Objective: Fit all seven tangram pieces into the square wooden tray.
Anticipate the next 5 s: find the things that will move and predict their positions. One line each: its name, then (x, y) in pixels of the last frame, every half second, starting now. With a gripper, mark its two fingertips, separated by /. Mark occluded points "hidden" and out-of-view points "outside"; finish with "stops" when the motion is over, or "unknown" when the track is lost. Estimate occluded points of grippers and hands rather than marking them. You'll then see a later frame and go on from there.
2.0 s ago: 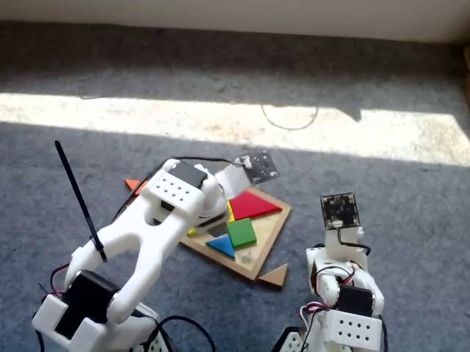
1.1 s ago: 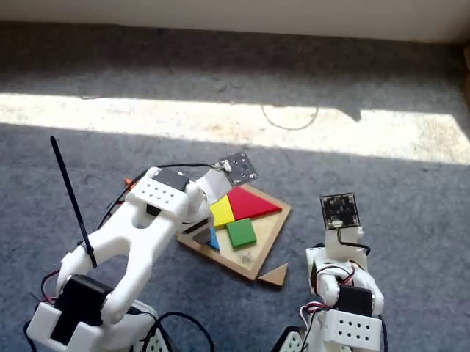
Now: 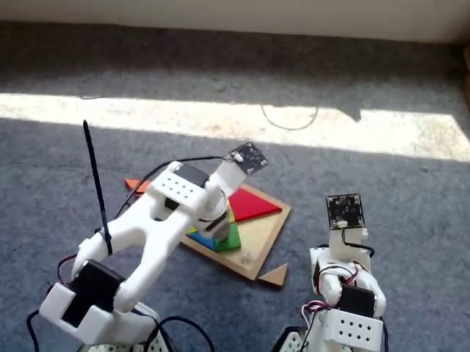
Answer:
orange parallelogram: (147, 191) (147, 191) (147, 191) (147, 191) (149, 188) (143, 184) (184, 193) (241, 213) (254, 222) (257, 227) (260, 232)
left gripper: (219, 233)/(224, 238) (190, 219)/(199, 228) (162, 204)/(174, 217) (134, 189)/(148, 207) (137, 185)/(151, 204) (138, 183)/(145, 197) (182, 192)/(189, 206) (241, 209)/(250, 221) (254, 218)/(267, 229) (230, 201)/(243, 210) (206, 183)/(219, 191)

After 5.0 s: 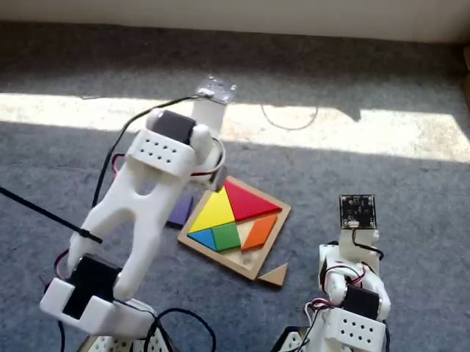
left gripper: (206, 183)/(219, 191) (151, 200)/(164, 207) (114, 209)/(126, 213) (108, 225)/(120, 227) (108, 243)/(120, 245) stops
right gripper: (324, 250)/(334, 250) (324, 250)/(334, 250) (312, 251)/(322, 248) (291, 261)/(304, 252) (269, 274)/(286, 258) (262, 298)/(282, 269) (272, 287)/(289, 267) (278, 270)/(295, 257) (278, 269)/(294, 256) (272, 278)/(287, 260) (274, 273)/(288, 256)

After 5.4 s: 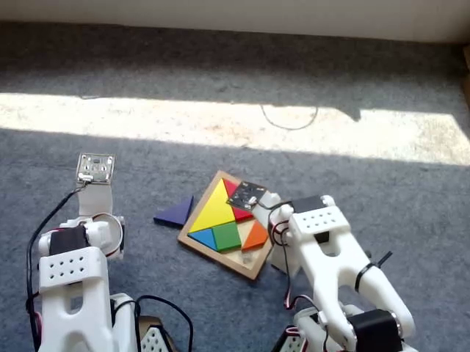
right gripper: (276, 270)/(289, 254) (276, 271)/(289, 255) (279, 271)/(291, 257) (281, 274)/(291, 260) (249, 260)/(262, 249) (242, 243)/(257, 238) (235, 226)/(253, 228) (235, 213)/(253, 221) (229, 213)/(251, 221) (224, 212)/(253, 216) (228, 216)/(254, 218)

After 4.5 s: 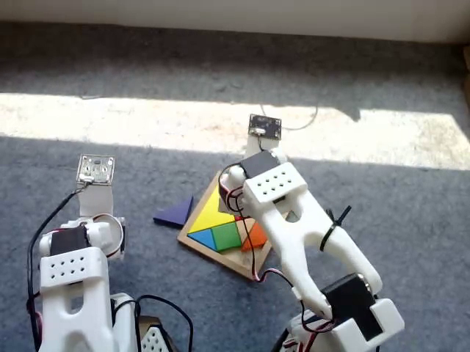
purple triangle: (177, 213) (177, 213) (177, 213) (177, 213) hidden hidden (175, 166) stops
left gripper: (110, 246)/(123, 248) (102, 247)/(114, 247) (93, 248)/(105, 246) (84, 249)/(96, 246) (74, 250)/(87, 246) (67, 252)/(79, 246) (67, 252)/(79, 246) (64, 226)/(84, 222) (76, 188)/(110, 191) (115, 177)/(150, 188) (139, 164)/(167, 181)
right gripper: (224, 212)/(253, 216) (228, 216)/(254, 218) (232, 221)/(254, 219) (228, 222)/(247, 218) (191, 213)/(209, 205) (165, 201)/(181, 192) (180, 182)/(197, 174) (218, 188)/(236, 182) (279, 222)/(297, 221) (309, 251)/(325, 253) (308, 261)/(322, 262)

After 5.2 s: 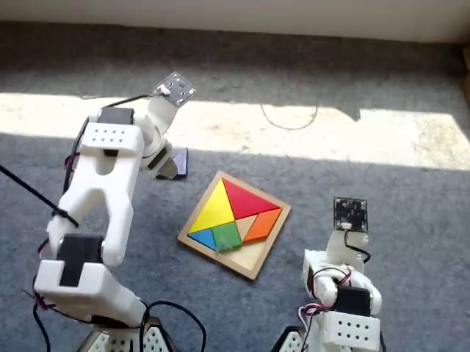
purple triangle: (175, 166) (175, 166) (174, 166) (180, 170) (206, 187) hidden hidden (241, 259) (241, 258) (243, 257) (246, 254)
left gripper: (149, 158)/(173, 178) (164, 161)/(184, 182) (173, 164)/(187, 180) (181, 170)/(191, 186) (207, 188)/(214, 204) (234, 241)/(240, 257) (250, 254)/(254, 271) (248, 262)/(252, 278) (244, 246)/(254, 264) (228, 249)/(237, 264) (224, 257)/(234, 271)
right gripper: (308, 265)/(320, 265) (314, 253)/(325, 254) (314, 253)/(325, 254) (314, 253)/(325, 254) (314, 253)/(325, 254) (328, 251)/(339, 253) (334, 252)/(344, 254) stops

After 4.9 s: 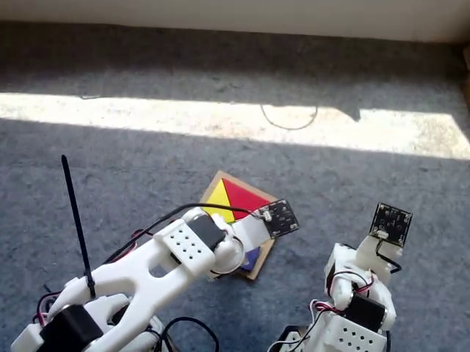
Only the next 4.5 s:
left gripper: (223, 258)/(233, 273) (227, 253)/(236, 265) (235, 254)/(245, 263) (234, 260)/(243, 269) (229, 239)/(238, 248) (224, 219)/(234, 226) (154, 214)/(165, 218) (117, 221)/(128, 224) (121, 233)/(137, 234) (115, 248)/(130, 247)
right gripper: (334, 252)/(344, 254) (334, 252)/(344, 254) (334, 252)/(344, 254) (334, 252)/(344, 254) (334, 252)/(344, 254) (334, 252)/(344, 254) (333, 251)/(344, 254) (333, 251)/(344, 254) (329, 255)/(339, 258) (327, 258)/(337, 261)

